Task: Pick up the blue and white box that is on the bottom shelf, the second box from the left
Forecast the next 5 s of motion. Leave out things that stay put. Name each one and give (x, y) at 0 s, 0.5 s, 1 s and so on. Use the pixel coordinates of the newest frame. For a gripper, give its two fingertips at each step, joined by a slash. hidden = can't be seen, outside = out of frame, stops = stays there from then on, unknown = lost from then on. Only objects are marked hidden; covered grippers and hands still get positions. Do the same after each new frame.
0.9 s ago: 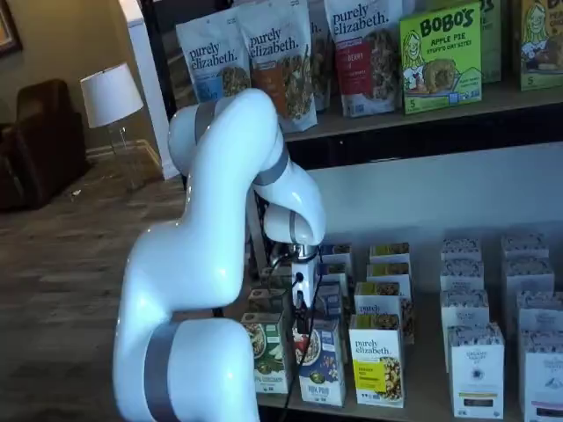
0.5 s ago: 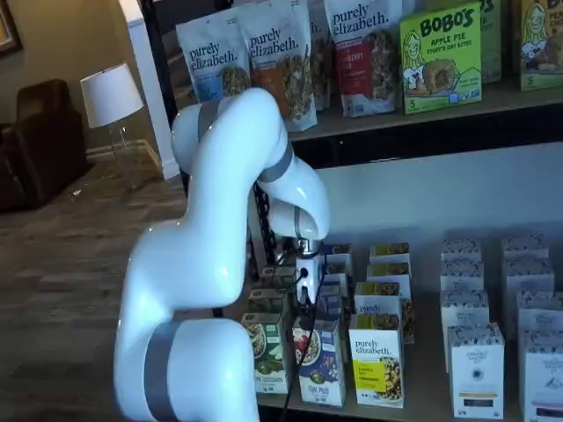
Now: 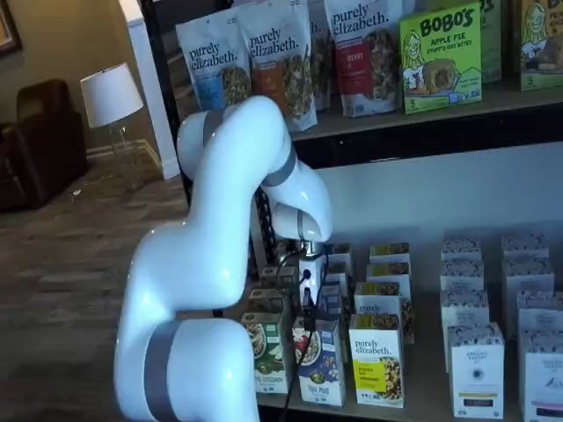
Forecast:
blue and white Flax Plus box: (319, 361) (319, 361) (319, 361) (319, 361) (319, 362) (318, 363) (318, 363) (317, 366) (312, 370) (302, 371) (291, 370)
gripper: (310, 327)/(316, 304) (311, 330)/(317, 307) (311, 333)/(317, 310) (312, 342)/(318, 320) (311, 350)/(318, 328) (311, 354)/(317, 333) (312, 354)/(317, 335) (312, 352)/(316, 338) (308, 352)/(312, 337) (296, 351)/(301, 335) (285, 351)/(290, 336)

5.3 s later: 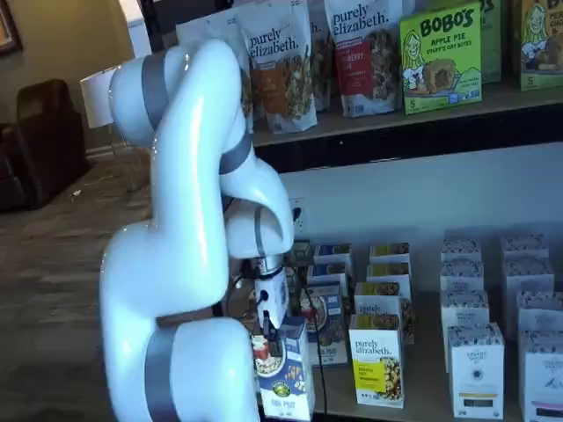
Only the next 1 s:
blue and white Flax Plus box: (284, 370) (272, 368) (260, 367)
gripper: (278, 351)/(283, 335) (262, 350)/(269, 334) (249, 343)/(256, 326)

